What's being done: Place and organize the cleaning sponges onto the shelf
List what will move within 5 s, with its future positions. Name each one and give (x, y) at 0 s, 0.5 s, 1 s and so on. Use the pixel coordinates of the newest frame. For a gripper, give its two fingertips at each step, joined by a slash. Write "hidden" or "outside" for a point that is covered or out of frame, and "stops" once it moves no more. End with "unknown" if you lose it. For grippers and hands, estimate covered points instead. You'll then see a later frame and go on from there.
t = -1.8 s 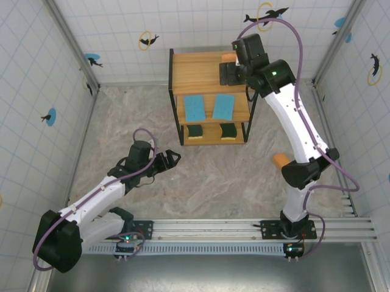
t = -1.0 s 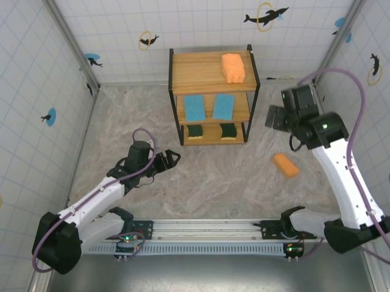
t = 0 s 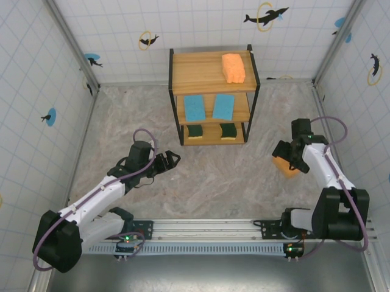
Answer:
orange sponge: (286, 165) (284, 165) (261, 161) (241, 164) (227, 167) (223, 168) (217, 168) stops
robot's left gripper: (164, 165)/(179, 158) (163, 165)/(178, 158) (162, 165)/(178, 157) (161, 169)/(176, 160) (161, 172)/(176, 163) (170, 173)/(185, 165) (168, 172)/(184, 165) (180, 160)/(197, 162) (194, 165)/(212, 171) (193, 166)/(211, 173) (201, 167)/(219, 177)
robot's right gripper: (278, 155)/(298, 166) (271, 155)/(292, 165) (248, 154)/(268, 160) (216, 160)/(235, 166) (226, 156)/(245, 162) (217, 169)/(236, 172) (201, 174)/(218, 176) (226, 153)/(242, 157) (241, 153)/(257, 160) (241, 153)/(257, 161) (243, 155)/(259, 163)

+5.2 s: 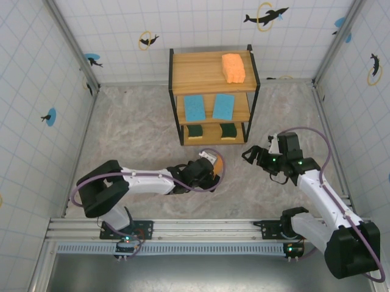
orange sponge: (215, 168) (216, 168) (217, 169) (217, 169) (215, 158) (208, 132) (198, 102) (194, 74) (192, 52) (198, 54) (201, 62)
robot's left gripper: (200, 168)/(218, 179) (204, 168)/(220, 178) (204, 169)/(217, 177) (206, 170)/(215, 175) (205, 160)/(214, 165) (197, 139)/(208, 142) (189, 111)/(201, 113) (187, 83)/(201, 85) (183, 64)/(196, 64) (193, 68)/(206, 68) (194, 73)/(205, 74)
robot's right gripper: (243, 155)/(259, 164) (244, 155)/(260, 164) (245, 156)/(260, 164) (245, 156)/(260, 164) (244, 157)/(260, 165) (243, 158)/(259, 166) (243, 158)/(258, 167) (245, 161)/(260, 169) stops

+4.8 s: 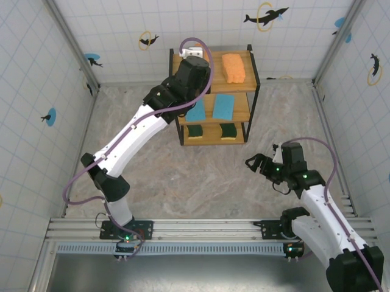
orange sponge: (200, 60) (202, 66) (200, 68) (199, 69) (198, 69) (195, 72) stops
robot's left gripper: (193, 72)/(205, 72) (193, 75)/(205, 75) (190, 76)/(202, 76) (187, 76)/(202, 76) (186, 76)/(203, 76) (179, 75)/(207, 74) (154, 88)/(182, 87) (119, 110)/(148, 109) (122, 121)/(147, 122) (122, 133)/(145, 133) (123, 133)/(144, 134)
robot's right gripper: (246, 162)/(262, 171) (244, 162)/(260, 171) (244, 162)/(260, 171) (244, 162)/(259, 171) (244, 163)/(259, 172) (244, 163)/(260, 171) (250, 140)/(271, 143) (256, 126)/(279, 127) (260, 126)/(284, 124) (265, 130)/(287, 131) (267, 128)/(289, 130)

